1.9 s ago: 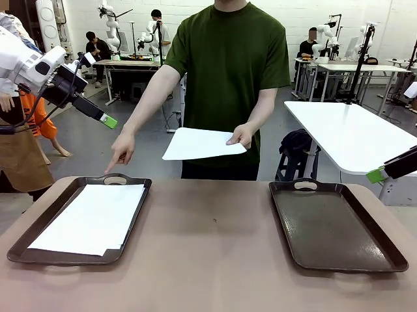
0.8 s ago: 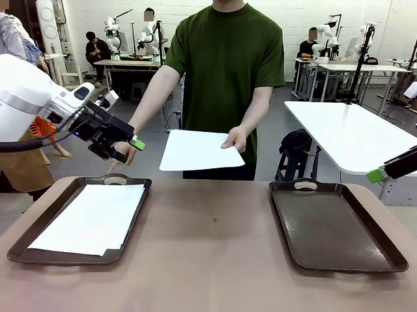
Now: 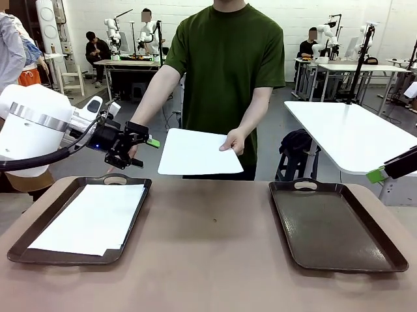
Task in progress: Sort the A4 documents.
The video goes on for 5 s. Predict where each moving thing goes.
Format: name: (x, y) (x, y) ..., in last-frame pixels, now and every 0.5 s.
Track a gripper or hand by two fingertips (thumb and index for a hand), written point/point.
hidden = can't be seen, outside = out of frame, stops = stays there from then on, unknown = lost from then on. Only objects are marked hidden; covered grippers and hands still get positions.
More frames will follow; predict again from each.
white A4 sheet: (199, 153) (197, 152) (196, 152) (196, 152) (197, 151) (197, 152) (197, 153) (198, 157) (186, 161) stops
hand on the right: (220, 150)/(230, 151) (218, 149)/(229, 150) (218, 149)/(229, 150) (219, 149)/(229, 150) (219, 148)/(230, 150) (220, 149)/(230, 150) (220, 149)/(230, 151) (222, 148)/(233, 150) (235, 165)/(240, 169) (255, 178)/(260, 181) (253, 178)/(258, 181)
robot's left gripper: (158, 147)/(144, 165) (161, 141)/(149, 163) (167, 135)/(160, 159) (176, 133)/(170, 157) (180, 139)/(176, 160) (186, 144)/(184, 154) (187, 148)/(187, 151) stops

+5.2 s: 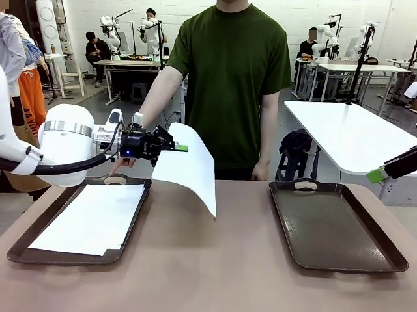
white A4 sheet: (188, 163) (154, 162) (130, 182) (109, 203) (101, 222) (91, 217) stops
hand on the left: (125, 164)/(109, 175) (124, 164)/(109, 174) (123, 162)/(108, 173) (122, 161)/(108, 171) (122, 160)/(108, 170) (121, 160)/(107, 171) (121, 160)/(107, 170) (121, 160)/(107, 170) (154, 160)/(146, 165) (181, 162)/(178, 163) (180, 169)/(176, 171)
robot's left gripper: (187, 151)/(187, 151) (152, 145)/(152, 145) (130, 167)/(130, 167) (109, 186)/(109, 187) (101, 209)/(101, 209) (90, 209)/(90, 209) (88, 207)/(87, 208) (88, 202)/(80, 205) (88, 195)/(73, 201) (83, 197)/(68, 201) (82, 196)/(67, 199)

